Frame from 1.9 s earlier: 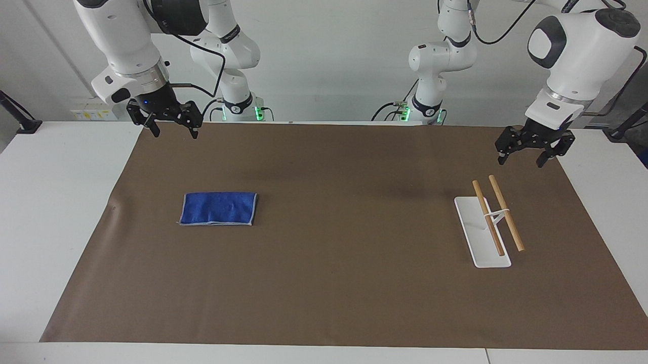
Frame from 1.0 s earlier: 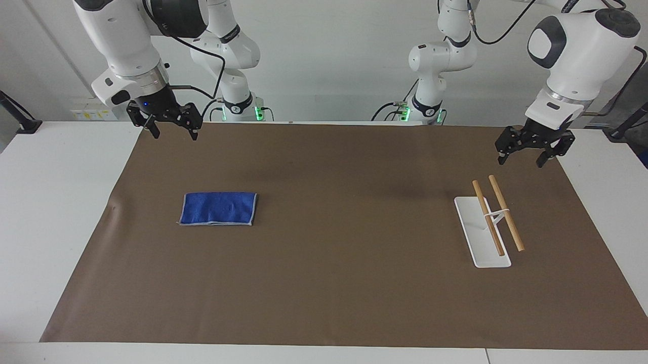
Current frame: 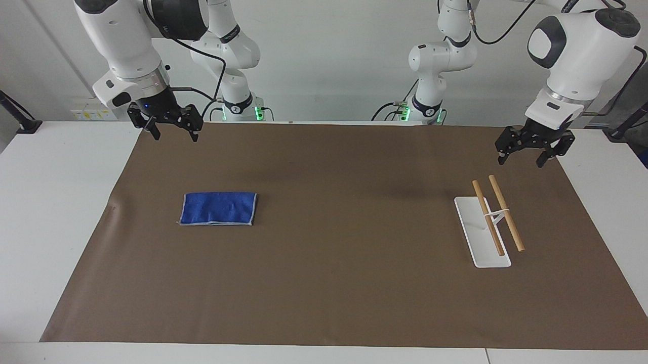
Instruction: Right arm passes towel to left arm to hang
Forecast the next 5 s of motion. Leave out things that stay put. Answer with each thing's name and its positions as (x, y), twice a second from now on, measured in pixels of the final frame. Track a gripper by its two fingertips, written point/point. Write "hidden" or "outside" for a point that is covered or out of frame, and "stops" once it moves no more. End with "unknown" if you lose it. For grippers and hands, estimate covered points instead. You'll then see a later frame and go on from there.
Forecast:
robot's right gripper: (158, 136)/(193, 138) (159, 136)/(194, 138) (159, 136)/(194, 138) (160, 154)/(195, 156) (173, 203)/(205, 202) (182, 214)/(212, 212) (192, 210)/(220, 209) (196, 208)/(223, 207) (197, 208)/(222, 207) (207, 209)/(213, 209) (207, 207)/(209, 207)

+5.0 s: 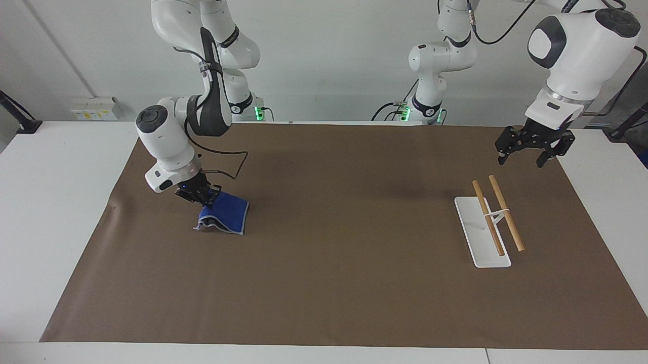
blue towel: (224, 213) (246, 210) (278, 206) (315, 208) (334, 209) (342, 207) (344, 206) (344, 207) (358, 212) (429, 233) (469, 239)
robot's left gripper: (503, 162)/(539, 164) (503, 162)/(539, 164) (485, 161)/(520, 164) (418, 170)/(435, 163) (369, 176)/(370, 167) (366, 198)/(364, 189) (365, 203)/(366, 197) (365, 204)/(365, 204) (369, 208)/(369, 208) (441, 231)/(441, 230) (493, 234)/(492, 234)
robot's right gripper: (207, 207)/(209, 207) (223, 202)/(225, 202) (260, 198)/(261, 198) (296, 198)/(297, 198) (316, 198)/(316, 198) (328, 194)/(329, 194) (328, 194)/(329, 195) (328, 194)/(329, 194) (325, 195)/(327, 197) (274, 212)/(296, 210) (222, 217)/(251, 216)

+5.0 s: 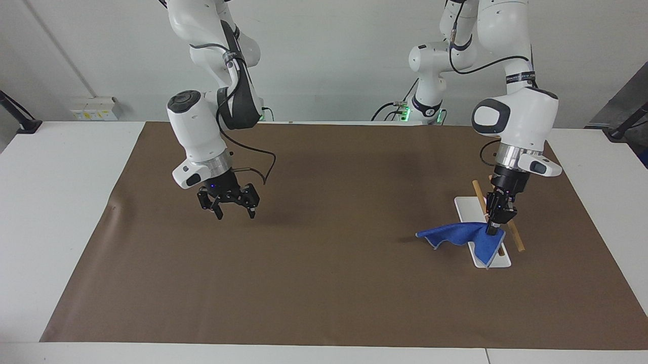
blue towel: (469, 240) (485, 227) (499, 204) (513, 204) (515, 211) (509, 221) (504, 225) (502, 225) (496, 225) stops
robot's left gripper: (491, 234)/(491, 234) (506, 219)/(506, 218) (519, 188)/(519, 188) (543, 182)/(542, 182) (553, 193)/(553, 193) (548, 212)/(547, 212) (545, 226)/(545, 225) (551, 229)/(546, 222) (561, 231)/(547, 212) (543, 219)/(542, 198) (539, 174)/(556, 159)
robot's right gripper: (223, 218)/(252, 217) (204, 193)/(236, 196) (174, 153)/(207, 159) (144, 134)/(179, 139) (141, 137)/(176, 141) (145, 142)/(179, 146) (149, 136)/(183, 140) (150, 140)/(185, 145) stops

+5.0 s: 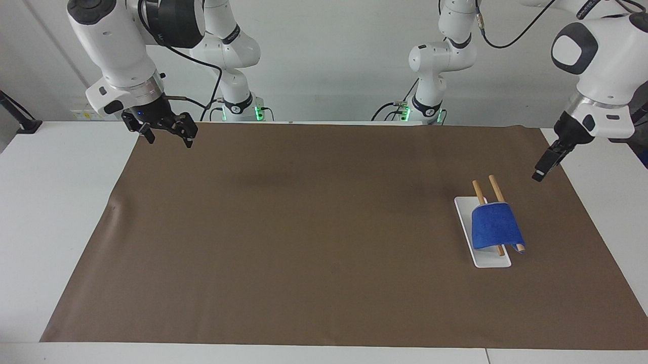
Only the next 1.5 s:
robot's left gripper: (539, 177)/(555, 162) (521, 136)/(550, 128) (514, 138)/(545, 129) (510, 137)/(544, 133)

